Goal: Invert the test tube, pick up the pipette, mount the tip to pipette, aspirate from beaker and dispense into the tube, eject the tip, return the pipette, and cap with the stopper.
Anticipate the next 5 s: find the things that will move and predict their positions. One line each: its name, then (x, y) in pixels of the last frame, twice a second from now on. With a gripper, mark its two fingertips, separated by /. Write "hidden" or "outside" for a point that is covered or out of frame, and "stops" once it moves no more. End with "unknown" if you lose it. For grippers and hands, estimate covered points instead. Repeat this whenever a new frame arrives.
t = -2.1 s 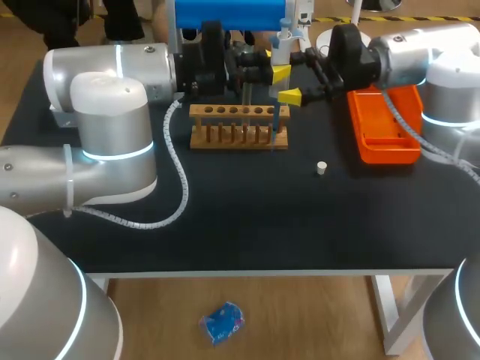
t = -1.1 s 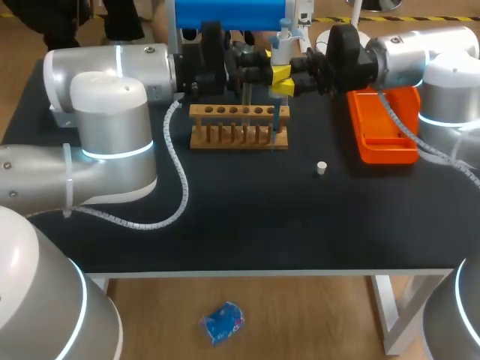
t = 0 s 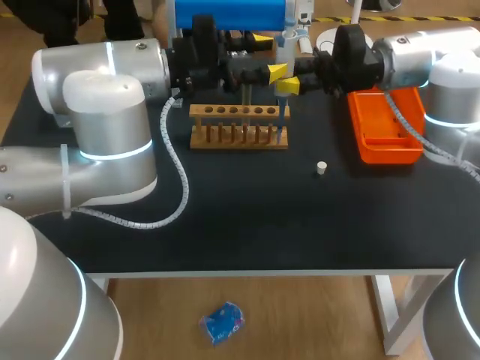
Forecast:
white and blue pipette: (285, 68) (332, 61) (383, 54) (413, 45) (416, 43) (419, 41) stops
clear pipette tip: (279, 138) (320, 129) (364, 120) (391, 111) (394, 107) (397, 103) stops
robot's left gripper: (275, 43)/(286, 65) (268, 35)/(286, 60) (285, 35)/(304, 57) (304, 23)/(323, 44) (315, 13)/(334, 33) (315, 9)/(335, 29) outside/(342, 17) outside outside outside/(386, 15) outside/(392, 22)
robot's right gripper: (274, 84)/(270, 76) (314, 78)/(312, 70) (368, 67)/(367, 58) (397, 58)/(396, 50) (406, 51)/(405, 43) stops

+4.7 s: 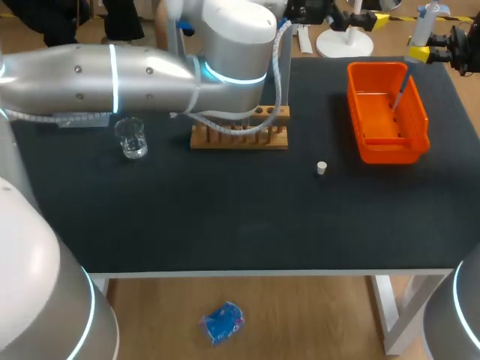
robot's left gripper: outside/(388, 17) outside/(396, 22) outside outside outside outside outside outside outside outside (427, 3)/(427, 3)

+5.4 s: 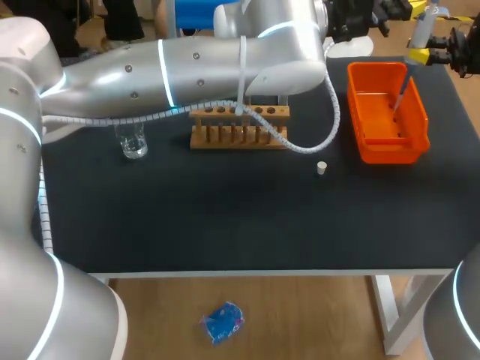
white and blue pipette: (419, 43) (419, 43) (419, 44) (419, 45) (419, 46) (419, 43) (419, 41) (419, 41) (418, 42) (417, 43) (411, 48)
clear pipette tip: (397, 104) (397, 105) (397, 106) (390, 112) (377, 121) (374, 113) (372, 107) stops
robot's left gripper: (427, 3)/(427, 3) (427, 4)/(427, 4) (426, 5)/(426, 5) (426, 8)/(426, 8) (424, 12)/(424, 12) (426, 4)/(426, 4) outside (399, 3)/(399, 3) (374, 22)/(377, 27) (366, 15)/(383, 38) (360, 16)/(380, 40)

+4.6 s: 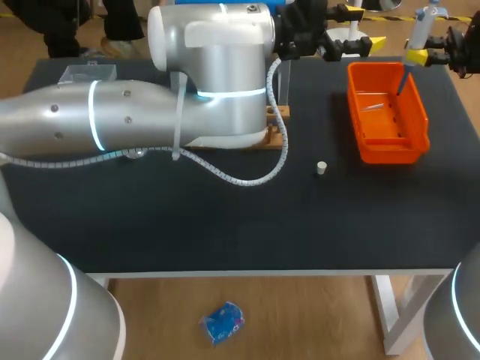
white and blue pipette: (417, 43) (409, 49) (374, 60) (337, 78) (323, 87) (316, 94) (287, 112) (266, 117) (257, 115) (251, 112) (249, 111)
robot's left gripper: (365, 15)/(384, 39) (354, 17)/(374, 40) (315, 44)/(332, 72) (279, 59)/(292, 88) (250, 68)/(265, 97) (251, 71)/(265, 101) (241, 83)/(252, 113) (237, 87)/(248, 117) (246, 88)/(256, 117) (249, 90)/(259, 118) (252, 95)/(258, 113)
robot's right gripper: (403, 53)/(402, 45) (395, 59)/(393, 52) (361, 69)/(359, 61) (324, 90)/(320, 82) (309, 99)/(306, 90) (304, 108)/(300, 100) (275, 129)/(271, 120) (253, 133)/(250, 125) (246, 130)/(242, 122) (238, 128)/(235, 120) (237, 128)/(233, 119)

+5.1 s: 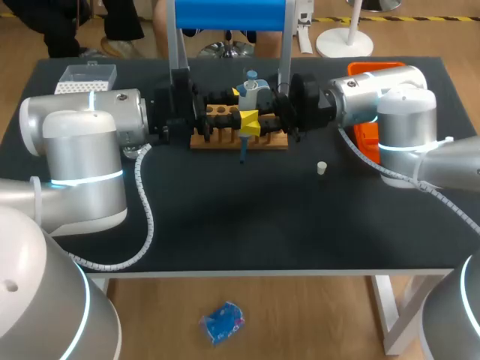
white and blue pipette: (248, 111) (249, 112) (249, 113) (245, 112) (234, 108) (220, 94) (211, 77) (210, 65) (204, 52) (199, 36) (195, 22)
robot's left gripper: (253, 97)/(258, 112) (254, 100)/(257, 108) (255, 100)/(257, 108) (251, 97)/(254, 105) (240, 95)/(244, 103) (222, 79)/(228, 86) (211, 51)/(219, 55) (209, 56)/(217, 60) (202, 38)/(211, 39) (194, 23)/(205, 24) (189, 15)/(199, 16)
robot's right gripper: (236, 128)/(233, 119) (238, 129)/(234, 121) (238, 129)/(234, 120) (247, 137)/(235, 109) (260, 137)/(252, 108) (280, 127)/(277, 98) (293, 107)/(296, 81) (294, 107)/(301, 82) (285, 87)/(300, 64) (274, 65)/(292, 44) (255, 49)/(274, 33)

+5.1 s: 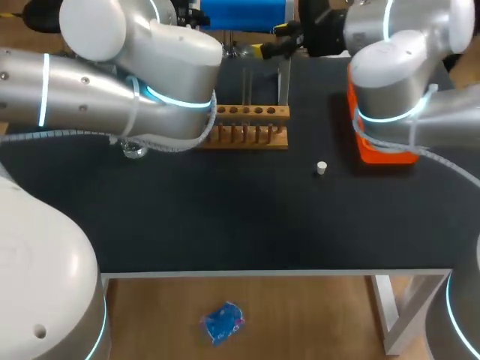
robot's left gripper: (189, 14)/(199, 15) (186, 15)/(196, 15) (185, 8)/(195, 8) (184, 6)/(194, 6) (183, 5)/(193, 5) (185, 6)/(195, 6) (186, 8)/(196, 8) (186, 11)/(196, 12) (187, 14)/(197, 14) (189, 17)/(198, 17) (180, 18)/(207, 18)
robot's right gripper: (252, 49)/(271, 33) (243, 51)/(264, 36) stops

